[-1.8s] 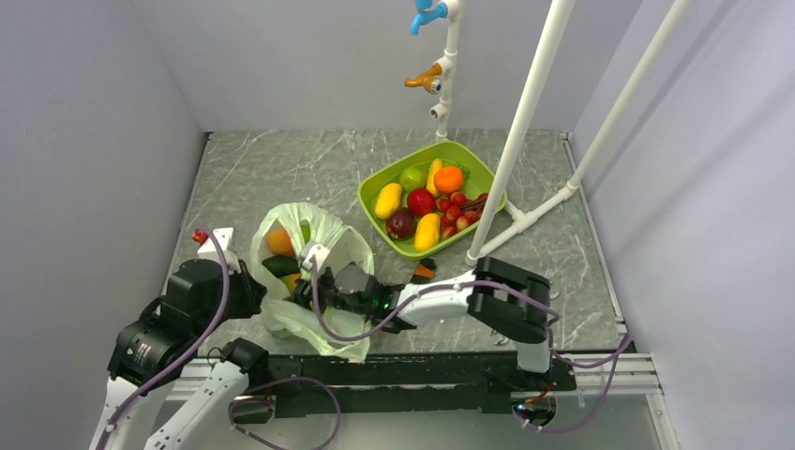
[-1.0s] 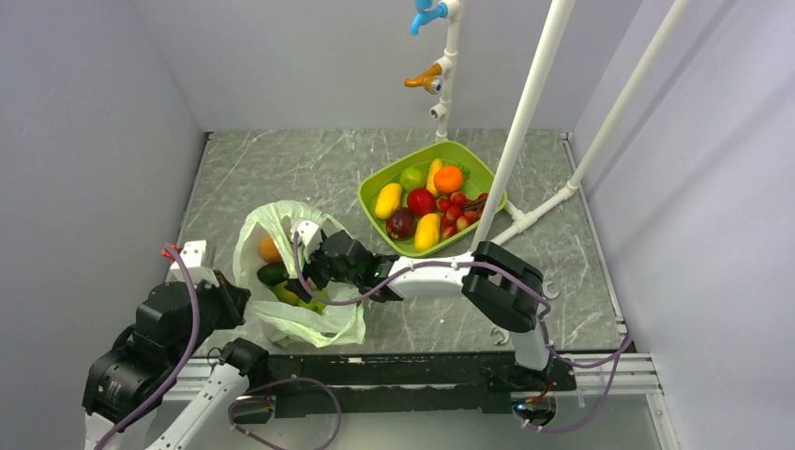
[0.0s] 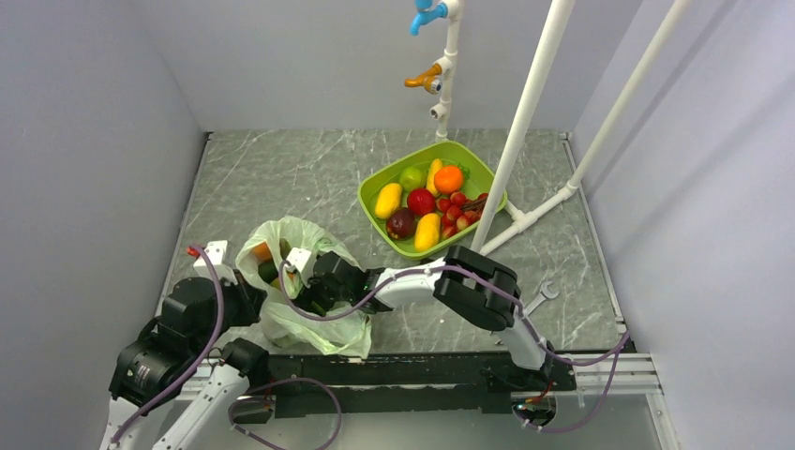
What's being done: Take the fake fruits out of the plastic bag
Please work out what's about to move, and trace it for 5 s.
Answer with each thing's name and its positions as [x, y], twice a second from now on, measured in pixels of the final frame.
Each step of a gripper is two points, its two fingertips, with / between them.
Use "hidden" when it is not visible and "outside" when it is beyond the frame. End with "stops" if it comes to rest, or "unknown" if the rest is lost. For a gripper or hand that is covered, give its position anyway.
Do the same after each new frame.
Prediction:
pale green plastic bag: [304, 286] [310, 286] [314, 286] [315, 286] [316, 286] [316, 286] [316, 286] [315, 286] [314, 286] [324, 273] [328, 267]
green apple: [318, 305] hidden [329, 270] [348, 263] hidden hidden hidden hidden [409, 237] stops
robot's left gripper: [265, 291]/[265, 291] [275, 292]/[275, 292] [278, 292]/[278, 292] [278, 292]/[278, 292] [277, 292]/[277, 292] [277, 293]/[277, 293] [277, 293]/[277, 293] [276, 293]/[276, 293] [276, 292]/[276, 292] [306, 246]/[306, 246] [304, 264]/[304, 264]
robot's right gripper: [301, 309]/[314, 284] [303, 285]/[321, 259] [312, 287]/[326, 263] [327, 292]/[338, 263] [382, 238]/[411, 226] [394, 223]/[423, 215] [395, 221]/[428, 211] [389, 251]/[407, 238] [332, 291]/[335, 284] [311, 280]/[317, 273] [310, 292]/[325, 271]

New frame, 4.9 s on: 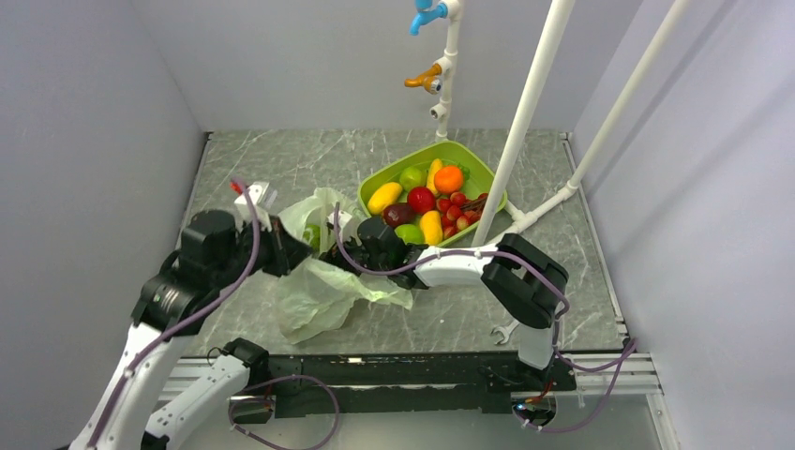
pale green plastic bag: [329, 266] [320, 274] [311, 282] [308, 287] [306, 292] [311, 288] [316, 285] [320, 293] [323, 298] [325, 296] [327, 293]
orange-pink peach: hidden hidden [278, 261] [276, 265] [275, 269] hidden hidden hidden [283, 244] stops
dark green avocado: hidden hidden [284, 275] hidden hidden hidden hidden hidden [321, 262] hidden hidden
robot's left gripper: [312, 248]/[312, 248] [292, 301]/[292, 301] [271, 299]/[271, 299] [259, 301]/[259, 301] [255, 303]/[255, 303] [269, 301]/[269, 301] [268, 319]/[268, 319] [274, 340]/[274, 340] [283, 338]/[283, 338] [287, 335]/[287, 335] [290, 332]/[290, 332]
robot's right gripper: [311, 289]/[327, 270] [296, 313]/[310, 286] [290, 307]/[305, 280] [289, 317]/[303, 288] [295, 333]/[306, 306] [316, 306]/[318, 302] [318, 271]/[321, 267] [308, 288]/[327, 266] [327, 336]/[332, 327] [321, 311]/[335, 293] [334, 291]/[353, 265]

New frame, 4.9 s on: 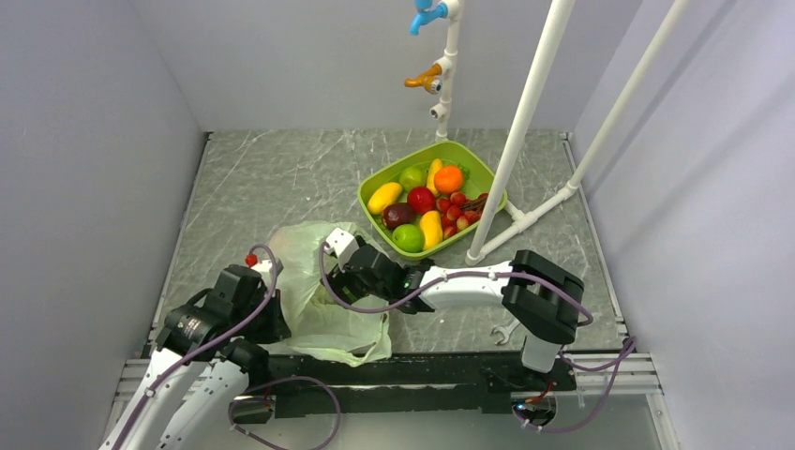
green and orange mango: [348, 286] [350, 286] [351, 286] [353, 286] hidden hidden hidden [361, 287] [391, 268] hidden hidden
robot's right gripper: [331, 289]/[351, 264] [343, 299]/[357, 269] [340, 304]/[352, 273] [350, 298]/[361, 266] [352, 301]/[362, 270] [348, 297]/[354, 277] [343, 290]/[351, 267] [356, 304]/[365, 282] [389, 271]/[405, 252] [405, 245]/[425, 233] [397, 195]/[418, 187]

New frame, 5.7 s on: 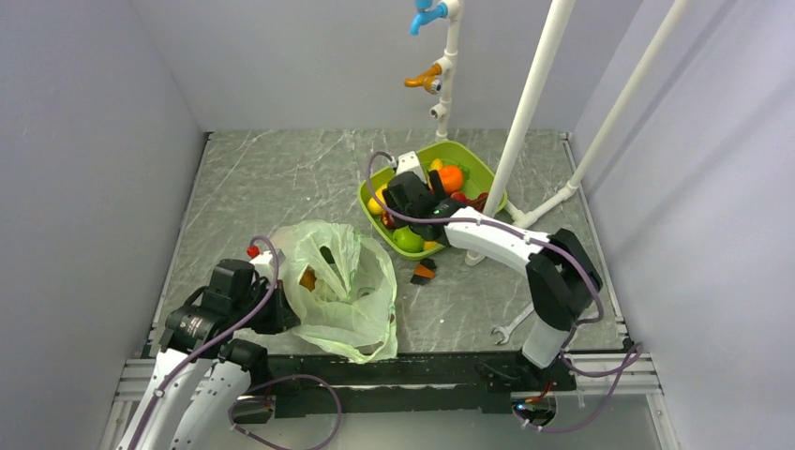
robot's right gripper: [406, 210]/[435, 199] [365, 243]/[392, 223] [313, 298]/[314, 296] [303, 279]/[304, 279] [302, 275]/[304, 273] [288, 297]/[302, 271] [289, 295]/[302, 273] [298, 289]/[309, 270] [306, 282]/[319, 266] [320, 267]/[342, 251] [315, 271]/[331, 257]

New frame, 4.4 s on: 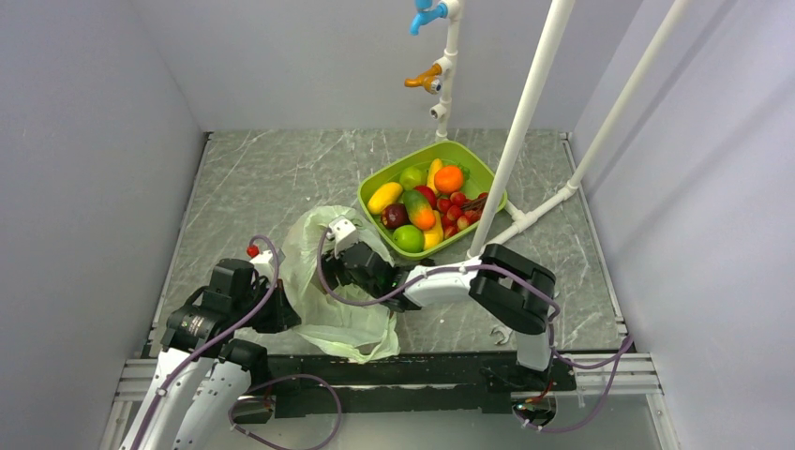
brown kiwi: hidden hidden [324, 283] hidden hidden hidden hidden [352, 267] [394, 247] hidden hidden
robot's right gripper: [320, 268]/[341, 252] [317, 271]/[333, 257] [320, 273]/[334, 261] [319, 271]/[330, 260] [316, 282]/[332, 268] [314, 283]/[328, 269] [313, 270]/[328, 256] [347, 285]/[361, 270] [388, 244]/[407, 233] [406, 219]/[427, 214] [426, 207]/[446, 203]

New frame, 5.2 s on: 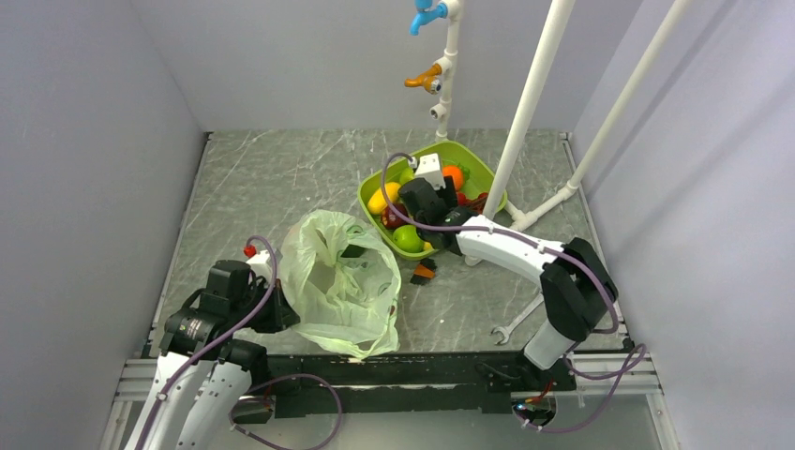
pale green plastic bag: [340, 285] [340, 285] [340, 285] [339, 285] [339, 285] [338, 283] [335, 274] stops
robot's right gripper: [431, 205]/[450, 201] [424, 201]/[451, 194] [406, 226]/[433, 213] [343, 266]/[347, 259] [342, 262]/[346, 257] [345, 256]/[356, 242] [337, 251]/[353, 232] [336, 253]/[346, 240] [339, 244]/[340, 242] [321, 261]/[331, 249] [317, 310]/[324, 285]

